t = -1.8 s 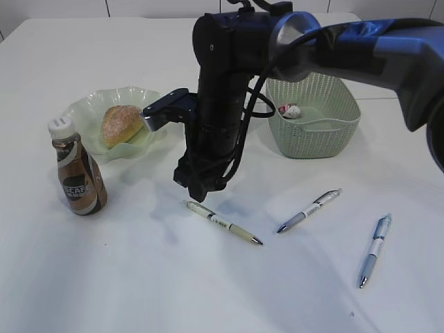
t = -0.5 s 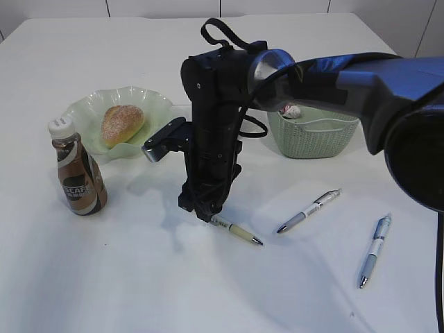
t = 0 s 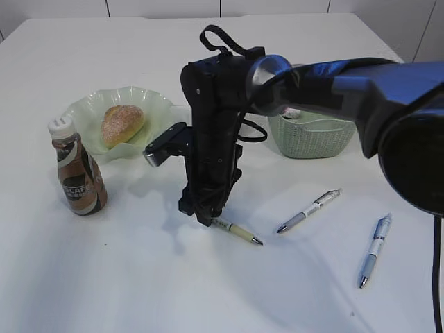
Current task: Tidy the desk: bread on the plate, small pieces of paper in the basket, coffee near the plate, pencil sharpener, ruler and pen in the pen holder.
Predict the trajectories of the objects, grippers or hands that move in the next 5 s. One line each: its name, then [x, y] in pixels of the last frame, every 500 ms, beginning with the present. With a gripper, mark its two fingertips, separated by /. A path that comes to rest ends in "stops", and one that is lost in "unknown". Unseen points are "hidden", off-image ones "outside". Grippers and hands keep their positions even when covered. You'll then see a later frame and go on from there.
cream and white pen: [223, 223] [223, 223] [225, 225] [224, 227] [222, 225] [182, 176] [166, 131] [184, 91] [203, 52] [213, 33] [211, 52]
robot's right gripper: [210, 215]/[224, 198] [211, 222]/[224, 205] [211, 219]/[219, 210] [212, 216]/[215, 212] [210, 214]/[213, 210] [178, 170]/[181, 167] [139, 99]/[144, 96] [167, 64]/[172, 62] [215, 32]/[219, 31] [220, 11]/[225, 10] [216, 47]/[220, 46]

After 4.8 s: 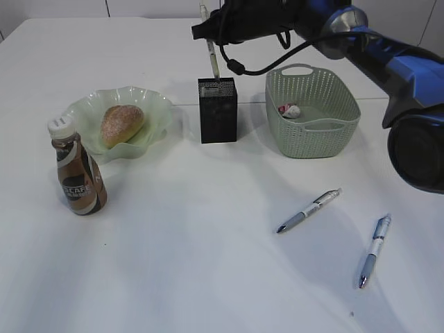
cream and white pen: [210, 44] [212, 65] [214, 86] [216, 103] stops
robot's right gripper: [219, 32]/[223, 31] [215, 52]/[219, 51] [210, 53]/[220, 51] [206, 61]/[220, 59] [226, 32]/[240, 29] [249, 33]/[263, 30] outside outside outside [387, 24]/[410, 16] [410, 12]/[434, 5]

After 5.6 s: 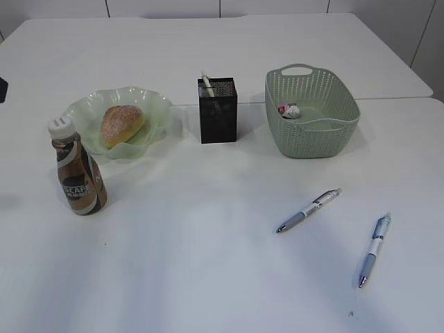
robot's left gripper: outside/[4, 91] [29, 102]/[43, 98] [85, 128]/[99, 126] [139, 162]/[153, 162] [151, 165]/[165, 167] [152, 161]/[166, 162] [154, 164]/[167, 166] [183, 159]/[195, 164] [248, 179]/[261, 186] [280, 168]/[293, 176] [314, 158]/[335, 170]

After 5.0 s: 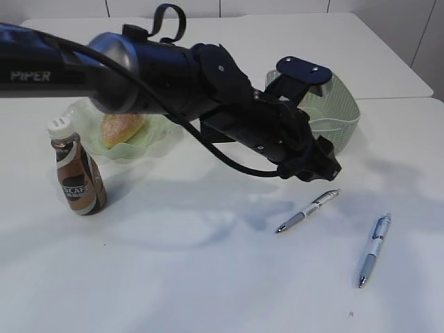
grey and white pen: [309, 210] [309, 210] [309, 210] [309, 210] [309, 210] [309, 210] [309, 210] [309, 210] [310, 210] [310, 210] [313, 198]
robot's left gripper: [314, 158]/[335, 170] [313, 161]/[333, 173] [324, 189]/[344, 203] [321, 189]/[341, 203] [320, 184]/[339, 198] [317, 194]/[335, 207] [316, 197]/[334, 209] [316, 198]/[333, 211] [321, 202]/[327, 206] stops

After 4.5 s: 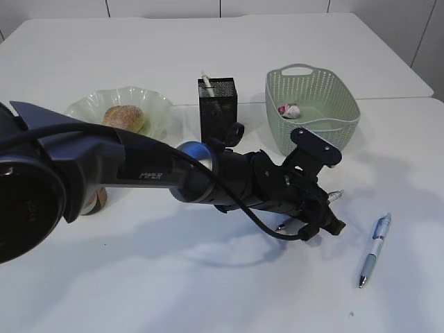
grey and white pen: [310, 210] [313, 198] [316, 176] [313, 104] [309, 69] [312, 92] [316, 116] [285, 94] [230, 44] [202, 25] [207, 45]
robot's left gripper: [322, 203]/[326, 205] [323, 202]/[326, 204] [329, 166]/[333, 168] [325, 93]/[329, 94] [319, 54]/[323, 55] [338, 99]/[342, 101] [344, 126]/[347, 128] [305, 81]/[309, 81] [246, 32]/[248, 33] [215, 3]/[218, 2] [217, 27]/[220, 27]

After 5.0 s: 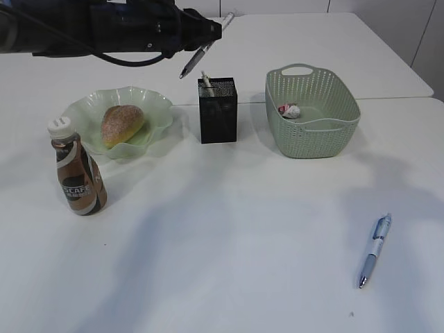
grey and white pen: [207, 45] [210, 41] [215, 35] [222, 49] [223, 53] [221, 57] [221, 63] [222, 60] [225, 57] stops
robot's left gripper: [217, 27]/[220, 27] [232, 47]/[234, 47] [225, 20]/[227, 21] [231, 34]/[233, 34] [230, 44]/[232, 44] [229, 45]/[231, 46] [230, 48]/[232, 48] [230, 45]/[232, 45] [235, 43]/[237, 44] stops

